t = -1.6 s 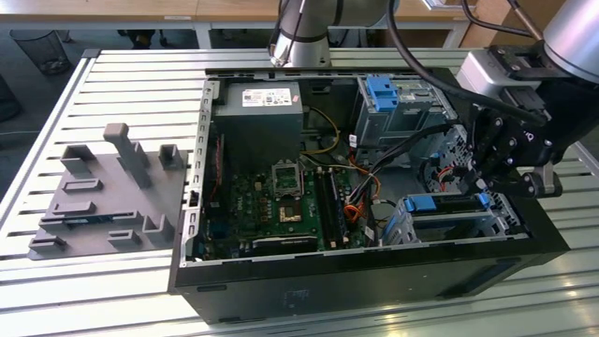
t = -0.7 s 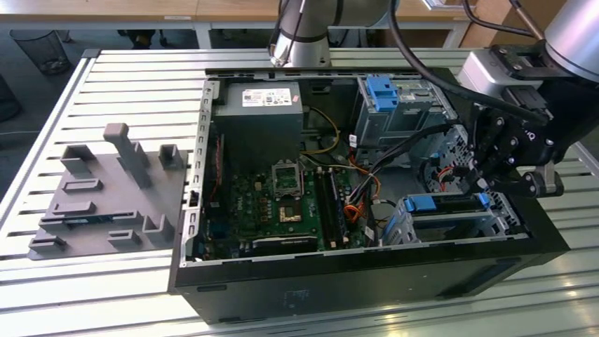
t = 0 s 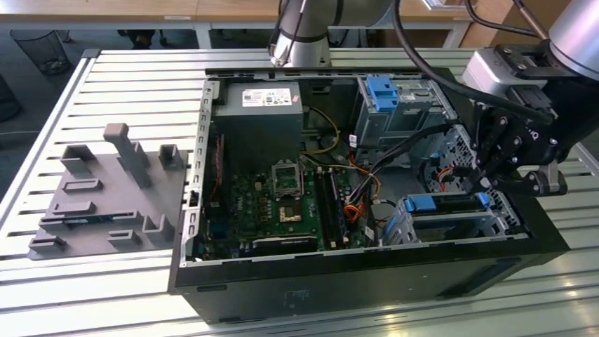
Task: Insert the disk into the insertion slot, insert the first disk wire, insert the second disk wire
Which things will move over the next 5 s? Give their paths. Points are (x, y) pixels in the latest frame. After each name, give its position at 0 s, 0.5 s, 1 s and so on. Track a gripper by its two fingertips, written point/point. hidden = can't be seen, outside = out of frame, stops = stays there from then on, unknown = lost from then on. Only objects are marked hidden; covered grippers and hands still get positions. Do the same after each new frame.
gripper: (472, 188)/(473, 188) (473, 186)/(473, 186) (471, 181)/(471, 182) (467, 175)/(467, 176) (461, 168)/(466, 177) (459, 164)/(465, 177) stops

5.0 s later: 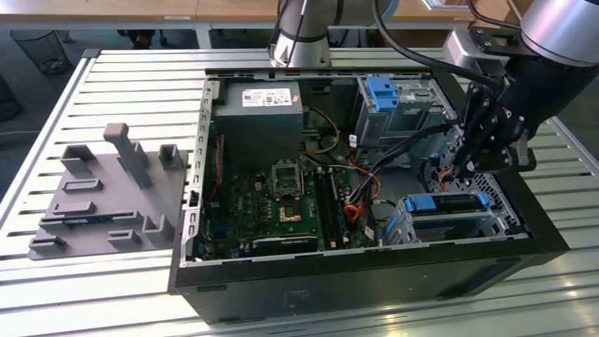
gripper: (459, 164)/(463, 176) (460, 168)/(461, 172) (459, 168)/(461, 172) (459, 169)/(461, 173) (460, 173)/(463, 177) (462, 178)/(464, 182) (461, 180)/(464, 184) (462, 184)/(464, 188) (462, 185)/(464, 189) stops

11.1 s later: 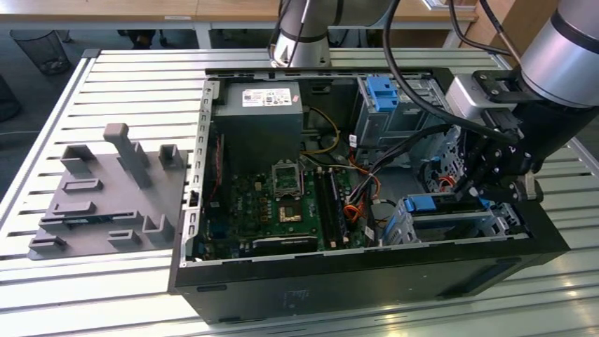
gripper: (461, 193)/(463, 197) (460, 190)/(465, 199) (463, 186)/(468, 195) (466, 190)/(466, 190) (465, 190)/(466, 190) (464, 190)/(464, 190) (462, 190)/(462, 190) (459, 190)/(460, 190) (452, 191)/(453, 191) (447, 191)/(447, 191) (447, 186)/(447, 186)

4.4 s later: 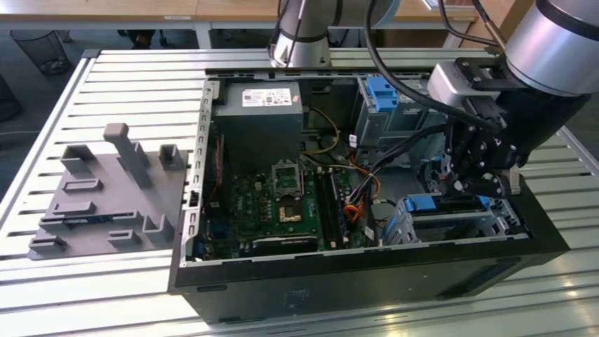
gripper: (448, 191)/(448, 191) (447, 187)/(447, 187) (447, 181)/(448, 181) (445, 176)/(445, 176) (441, 169)/(441, 170) (438, 163)/(438, 164) (436, 160)/(436, 161) (434, 159)/(434, 160) (431, 157)/(433, 161) (428, 156)/(432, 164) (427, 159)/(431, 167)

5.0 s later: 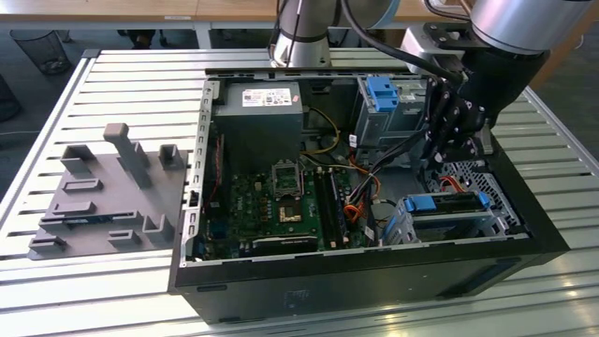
gripper: (427, 159)/(431, 167) (427, 162)/(431, 170) (428, 165)/(431, 172) (429, 168)/(430, 171) (427, 162)/(428, 165) (427, 163)/(429, 166) (429, 167)/(430, 170) (431, 172)/(432, 175) (432, 174)/(433, 177) (434, 178)/(435, 181) (435, 182)/(437, 185)

